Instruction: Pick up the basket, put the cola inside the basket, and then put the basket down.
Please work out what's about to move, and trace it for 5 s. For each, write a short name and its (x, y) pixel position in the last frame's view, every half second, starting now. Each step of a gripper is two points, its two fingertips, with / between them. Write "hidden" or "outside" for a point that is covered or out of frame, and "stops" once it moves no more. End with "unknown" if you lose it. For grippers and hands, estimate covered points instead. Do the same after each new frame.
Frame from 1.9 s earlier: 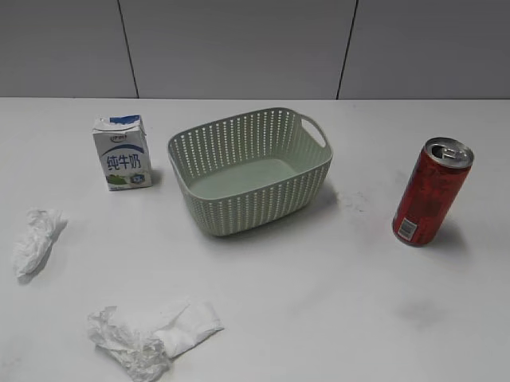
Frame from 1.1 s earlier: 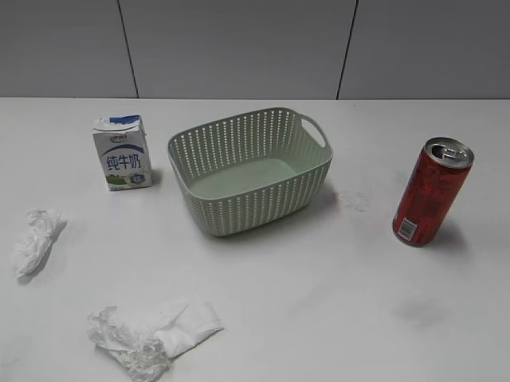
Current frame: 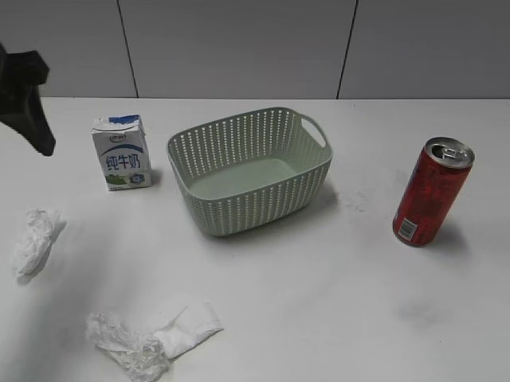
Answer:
green perforated plastic basket: (250, 171) (250, 171) (250, 171) (250, 171) (250, 171) (250, 171) (252, 173) (238, 158) (220, 210) (223, 215) (226, 219)
robot's left gripper: outside/(46, 152) (119, 161)/(168, 150) (155, 175)/(198, 164) (162, 195)/(197, 182) (167, 191)/(196, 180) (170, 195)/(195, 185) (181, 191)/(181, 191) (160, 161)/(160, 161) (139, 209)/(139, 209) (133, 206)/(133, 206) (142, 207)/(142, 207)

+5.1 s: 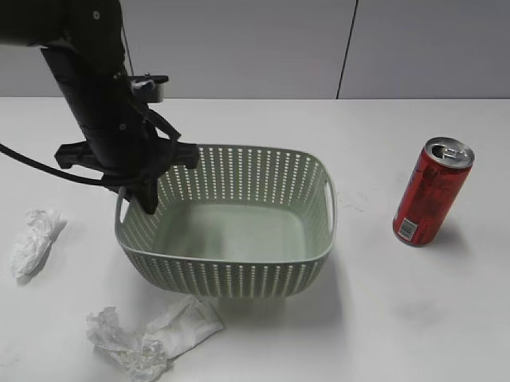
green perforated plastic basket: (226, 220) (239, 237) (241, 236) (243, 236) (244, 230) (245, 223) stops
robot's left gripper: (151, 211)/(151, 211) (163, 224)/(163, 224) (165, 224)/(165, 224) (168, 225)/(168, 225) (161, 223)/(161, 223) (168, 223)/(168, 223) (168, 223)/(168, 223) (167, 224)/(167, 224) (165, 226)/(165, 226) (167, 224)/(167, 224) (166, 221)/(166, 221)
robot's right gripper: outside outside (459, 160)/(505, 159) (467, 156)/outside outside outside outside outside outside outside outside

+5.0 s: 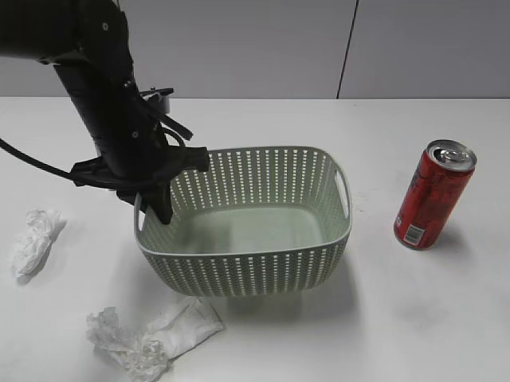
red cola can: (434, 194) (434, 194) (434, 194) (434, 194) (434, 194) (441, 200) (458, 163) (394, 99) (309, 132) (278, 178) (268, 193)
robot's left gripper: (166, 221)/(166, 221) (165, 216)/(165, 216) (166, 215)/(166, 215) (167, 213)/(167, 213) (167, 213)/(167, 213) (167, 213)/(167, 213) (167, 213)/(167, 213) (165, 213)/(165, 213) (162, 212)/(162, 212) stops
robot's right gripper: outside (448, 100)/(505, 92) (430, 152)/(482, 146) (422, 157)/(473, 153) (419, 171)/(467, 167) (427, 181)/(467, 177) (442, 149)/(484, 144) (394, 82)/(439, 69) (285, 107)/(327, 89) (261, 177)/(297, 158) (245, 157)/(290, 135)

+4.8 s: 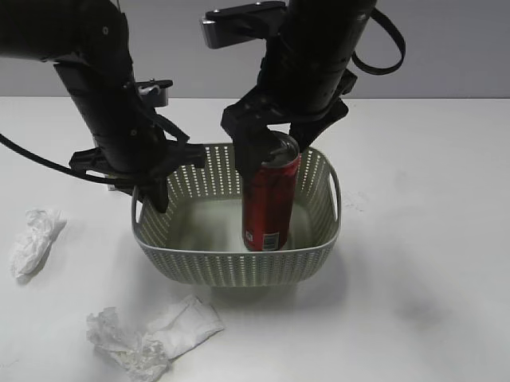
green perforated plastic basket: (236, 214) (235, 218) (235, 222) (242, 211) (264, 196) (275, 196) stops
red cola can: (270, 192) (266, 196) (264, 199) (269, 187) (287, 175) (296, 177) stops
robot's left gripper: (163, 209)/(163, 209) (161, 212)/(161, 212) (159, 220)/(159, 220) (165, 208)/(165, 208) (193, 185)/(193, 185) (202, 192)/(208, 192) (166, 158)/(213, 154) (28, 69)/(79, 64) outside outside outside
robot's right gripper: (249, 170)/(293, 147) (233, 70)/(285, 54) (417, 27)/(472, 18) outside outside outside outside stops

